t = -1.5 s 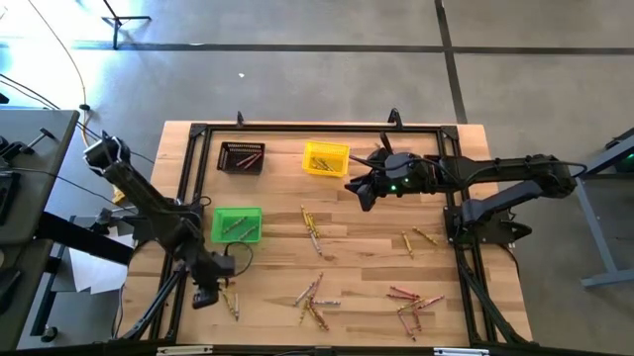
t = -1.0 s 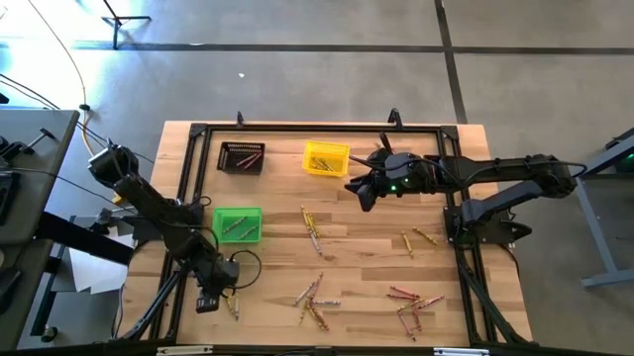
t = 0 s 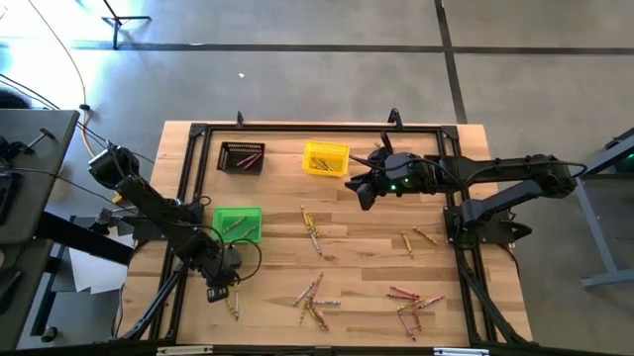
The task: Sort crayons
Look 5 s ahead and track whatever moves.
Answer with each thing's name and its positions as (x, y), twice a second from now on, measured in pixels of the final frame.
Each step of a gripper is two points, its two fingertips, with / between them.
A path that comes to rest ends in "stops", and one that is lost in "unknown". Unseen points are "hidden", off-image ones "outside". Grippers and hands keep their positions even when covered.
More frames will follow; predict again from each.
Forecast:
yellow crayon: (229, 304) (229, 304) (229, 304) (229, 304) (229, 304) (231, 309) (235, 315) stops
robot's left gripper: (223, 280)/(223, 283) (223, 276)/(225, 285) (227, 273)/(227, 284) (227, 270)/(227, 278) (228, 281)/(228, 281) (237, 284)/(237, 284) (254, 240)/(254, 240) (241, 162)/(241, 162) (243, 140)/(243, 140) (240, 142)/(244, 144) (269, 162)/(272, 165)
robot's right gripper: (346, 184)/(350, 180) (346, 186)/(350, 182) (346, 189)/(350, 184) (347, 186)/(351, 182) (347, 185)/(351, 181) (348, 186)/(352, 182) (348, 186)/(352, 182) (349, 185)/(353, 181) (354, 169)/(359, 166) (359, 152)/(365, 150) (360, 152)/(365, 150)

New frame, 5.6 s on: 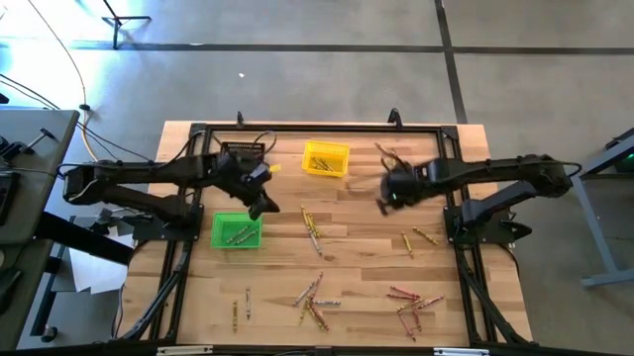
yellow crayon: (407, 244) (407, 244) (407, 244) hidden hidden hidden (325, 148) (327, 156) (328, 161) stops
robot's left gripper: (278, 209)/(279, 211) (283, 215)/(284, 216) (284, 217)/(285, 218) (284, 214)/(285, 216) (284, 192)/(285, 194) (279, 165)/(280, 167) (272, 149)/(274, 151) (259, 118)/(261, 120) (248, 99)/(250, 100) (246, 98)/(248, 99) (245, 91)/(247, 93)
robot's right gripper: (394, 201)/(400, 198) (409, 237)/(416, 234) (407, 246)/(413, 244) (411, 248)/(414, 247) (393, 238)/(394, 238) (357, 174)/(358, 174) (329, 149)/(330, 149) (326, 155)/(327, 154) (343, 154)/(347, 152) (377, 152)/(381, 150) (382, 142)/(386, 140)

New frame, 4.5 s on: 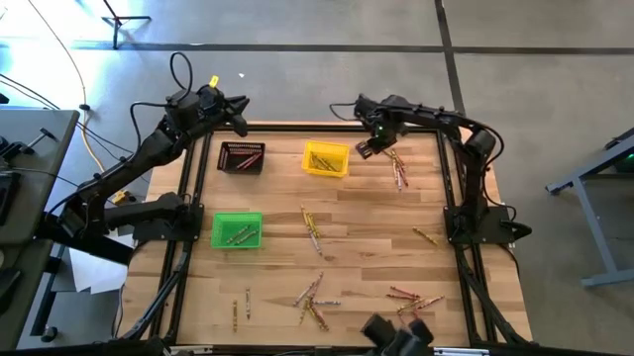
yellow crayon: (384, 150) (384, 150) (384, 150) (382, 148) (381, 147) hidden hidden (326, 152) stops
robot's right gripper: (377, 152)/(381, 150) (382, 142)/(386, 140) (379, 147)/(383, 145) (378, 152)/(381, 150) (374, 149)/(374, 149) (343, 138)/(343, 138) (322, 140)/(322, 140) (323, 145)/(326, 142) (388, 186)/(391, 182) (406, 245)/(411, 243) (412, 280)/(413, 275)

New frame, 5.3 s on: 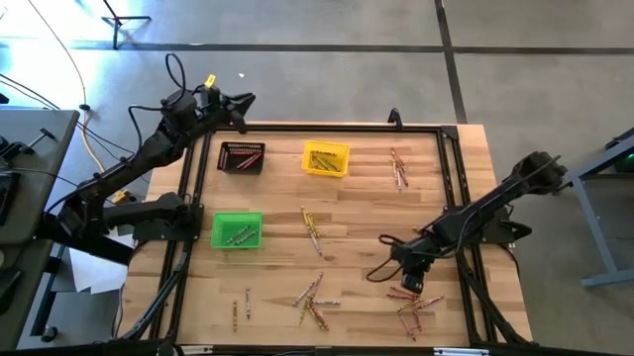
pinkish red crayon: (400, 297) (400, 297) (400, 297) (400, 297) (400, 298) (399, 299) (398, 300) hidden (398, 303) (397, 303) (390, 305)
robot's left gripper: (253, 95)/(255, 97) (265, 107)/(266, 109) (269, 113)/(270, 115) (269, 117)/(271, 119) (270, 121)/(272, 123) (270, 122)/(272, 123) (270, 122)/(272, 124) (270, 122)/(272, 124) (270, 124)/(271, 126) stops
robot's right gripper: (406, 284)/(407, 279) (403, 293)/(405, 287) (404, 287)/(406, 280) (403, 291)/(405, 284) (400, 300)/(402, 293) (401, 297)/(402, 290) (399, 294)/(402, 287) (397, 289)/(401, 283) (401, 280)/(406, 274) (405, 288)/(412, 283) (409, 290)/(410, 289)

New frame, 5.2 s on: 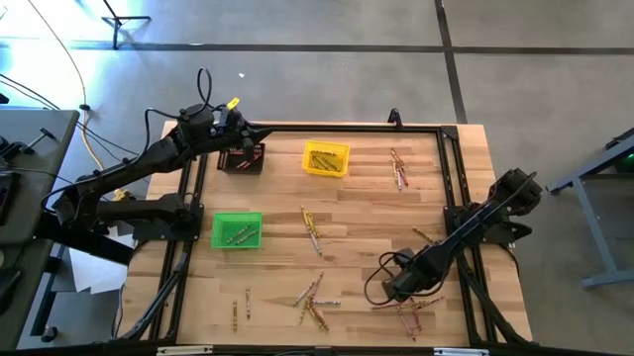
red crayon: hidden hidden hidden (331, 164) (324, 153) stops
robot's left gripper: (271, 127)/(272, 129) (271, 127)/(272, 129) (274, 131)/(275, 132) (289, 148)/(290, 150) (314, 154)/(314, 156) (319, 154)/(321, 160) (318, 148)/(321, 154) (319, 150)/(322, 155) (320, 150)/(323, 155) (327, 152)/(329, 156) (326, 150)/(326, 151)
robot's right gripper: (408, 289)/(409, 288) (401, 272)/(401, 272) (382, 229)/(382, 229) (330, 172)/(330, 172) (323, 155)/(323, 155) stops

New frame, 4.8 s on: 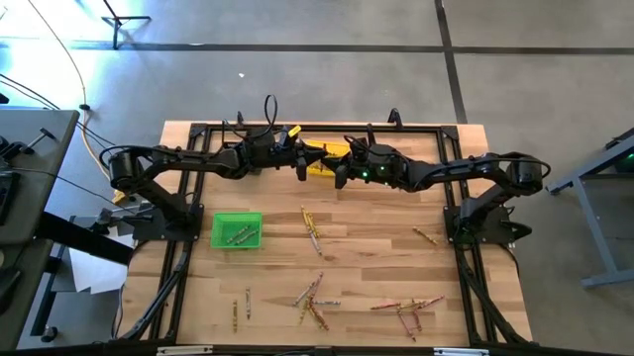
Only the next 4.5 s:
red crayon: (323, 157) (319, 149) (252, 146) (246, 154) hidden hidden hidden hidden hidden hidden
robot's left gripper: (326, 151)/(327, 151) (321, 142)/(321, 142) (253, 141)/(253, 141) (242, 146)/(245, 148) (272, 161)/(274, 163) (277, 153)/(278, 155) (277, 153)/(278, 155) (281, 163)/(282, 165) stops
robot's right gripper: (322, 160)/(322, 160) (322, 162)/(326, 160) (332, 172)/(337, 169) (332, 171)/(337, 168) (339, 198)/(345, 197) (379, 250)/(386, 247) (415, 244)/(421, 238) (416, 240)/(422, 235) (421, 243)/(427, 239) (421, 242)/(422, 242)

